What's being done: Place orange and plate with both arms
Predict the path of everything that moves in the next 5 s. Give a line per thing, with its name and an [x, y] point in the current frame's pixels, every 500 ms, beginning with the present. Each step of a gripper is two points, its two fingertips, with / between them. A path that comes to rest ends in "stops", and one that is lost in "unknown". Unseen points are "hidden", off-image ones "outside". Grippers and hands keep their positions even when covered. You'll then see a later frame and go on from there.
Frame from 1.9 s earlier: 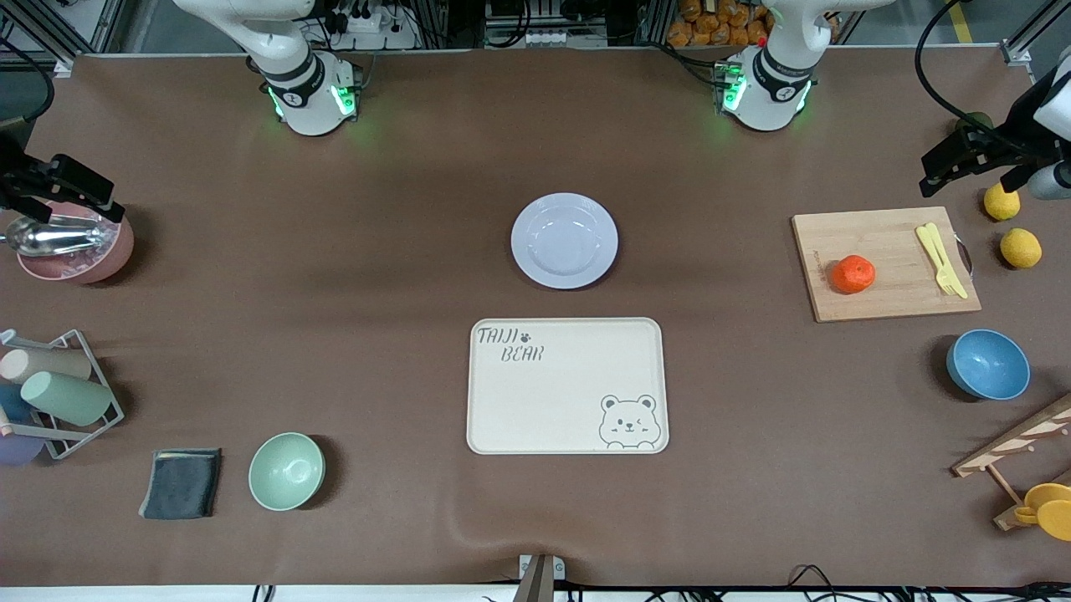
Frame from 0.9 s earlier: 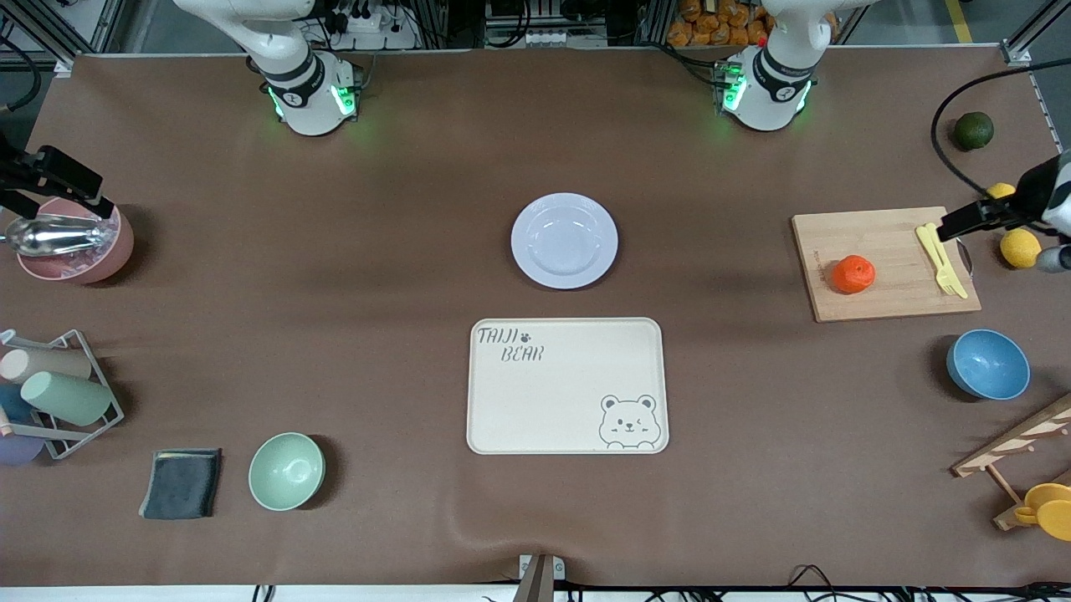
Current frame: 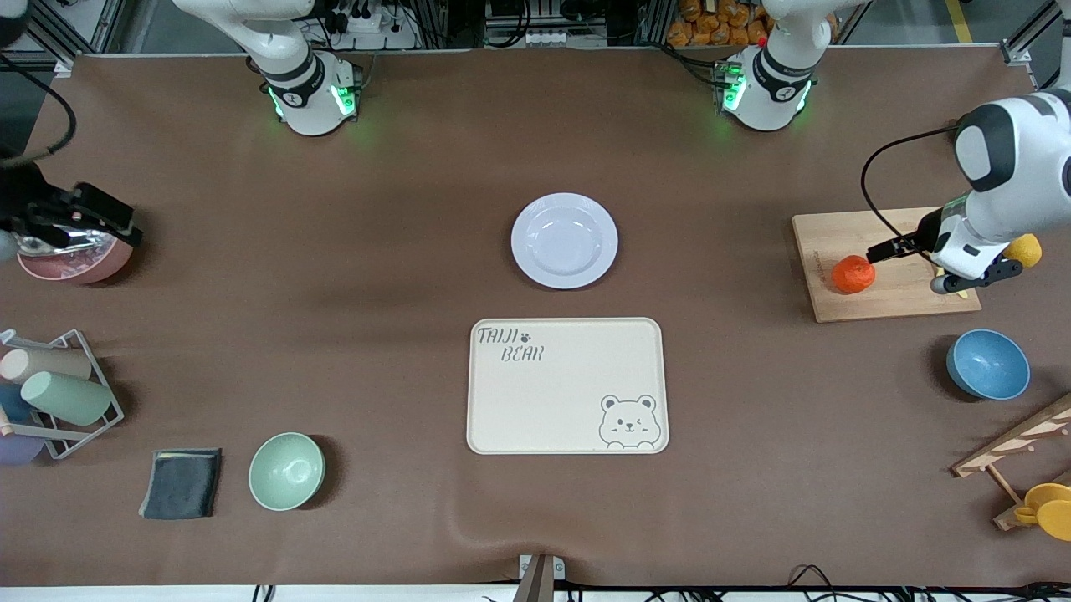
orange: [853, 274] [853, 274] [853, 274] [853, 274] [837, 274] [764, 268] [658, 239] [594, 230] [562, 237] stops
robot's left gripper: [871, 259]/[915, 247] [854, 268]/[894, 256] [846, 272]/[886, 260] [837, 277]/[875, 266] [832, 282]/[861, 274] [750, 277]/[779, 265] [648, 245]/[677, 230] [558, 228]/[583, 208] [545, 238]/[568, 218] [555, 250]/[578, 230] [550, 271]/[581, 243]
robot's right gripper: [72, 245]/[139, 242] [149, 320]/[205, 316] [302, 339]/[355, 331] [372, 328]/[416, 325] [411, 319]/[455, 315] [406, 320]/[448, 318] [405, 314]/[446, 314] [412, 281]/[449, 280] [408, 228]/[443, 225] [426, 236]/[456, 233] [461, 235]/[492, 231]

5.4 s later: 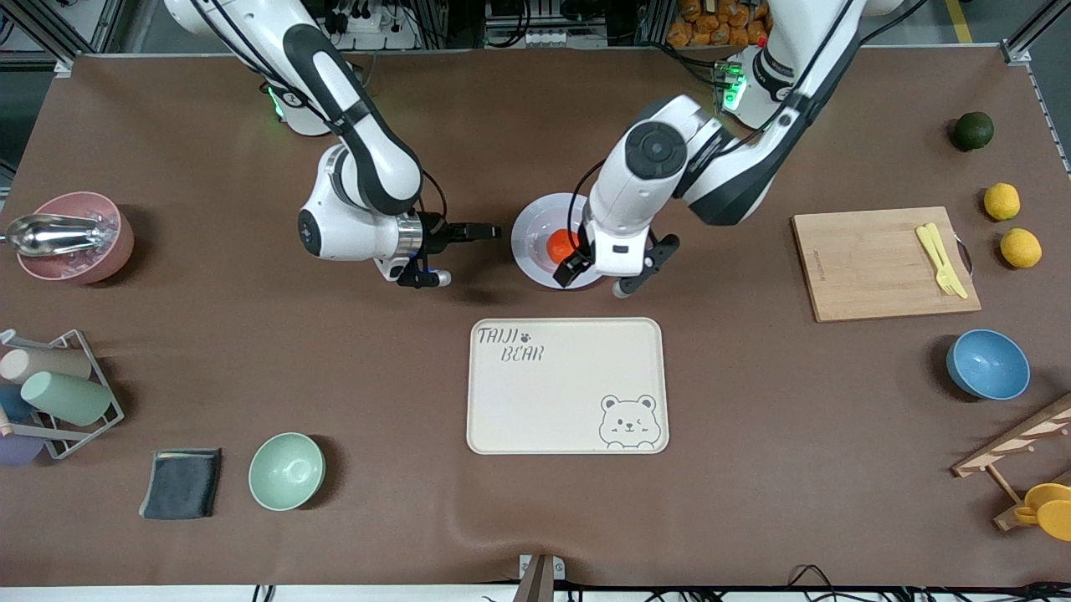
orange: [566, 247] [566, 247] [566, 247] [566, 247] [568, 247] [573, 259] [579, 278] [555, 325] [550, 357] [561, 375] [570, 389]
pale lavender plate: [564, 239] [564, 239] [564, 239] [564, 239] [567, 240] [575, 244] [587, 262] [565, 312] [558, 345] [568, 364] [574, 377]
robot's left gripper: [567, 279]/[601, 248] [622, 292]/[661, 258] [716, 278]/[769, 252] [820, 260]/[879, 240] [934, 205]/[1003, 197] [955, 183]/[1027, 179] [926, 181]/[996, 180] [927, 185]/[997, 184] [927, 185]/[996, 184] stops
robot's right gripper: [469, 234]/[499, 231] [489, 228]/[519, 227] [503, 230]/[533, 229] [497, 244]/[525, 240] [517, 240]/[541, 236] [541, 245]/[546, 245] [555, 261]/[558, 260] [527, 324]/[530, 322] [514, 356]/[517, 355] [529, 371]/[532, 371] [531, 377]/[545, 376]

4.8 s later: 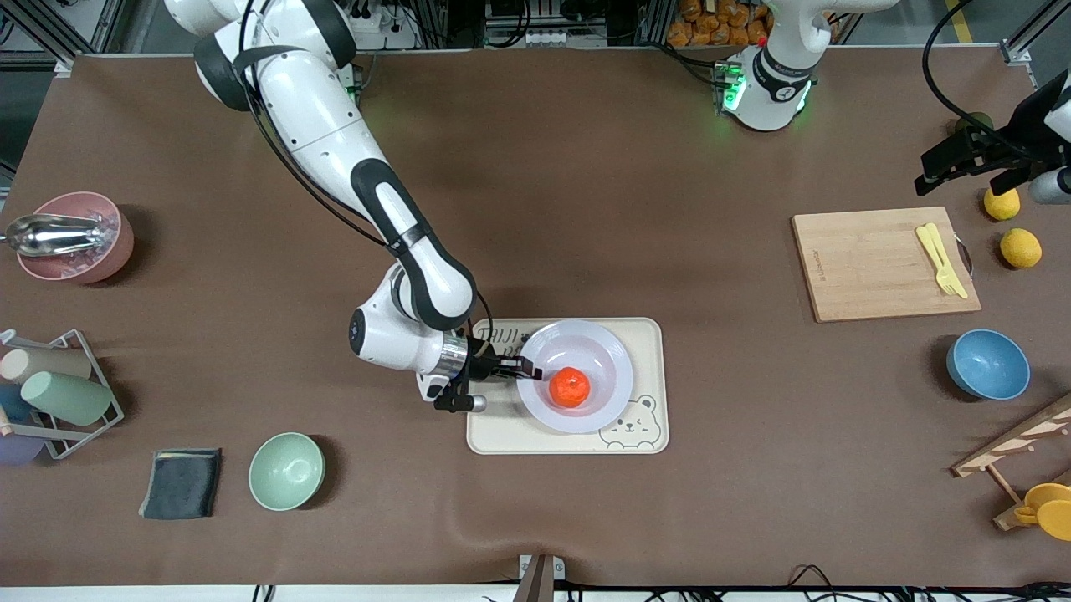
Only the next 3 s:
robot's right gripper: [533, 375]/[540, 375] [508, 389]/[537, 385] [429, 401]/[467, 381] [287, 365]/[334, 340] [110, 298]/[175, 281] [15, 220]/[89, 221] [27, 208]/[96, 213]

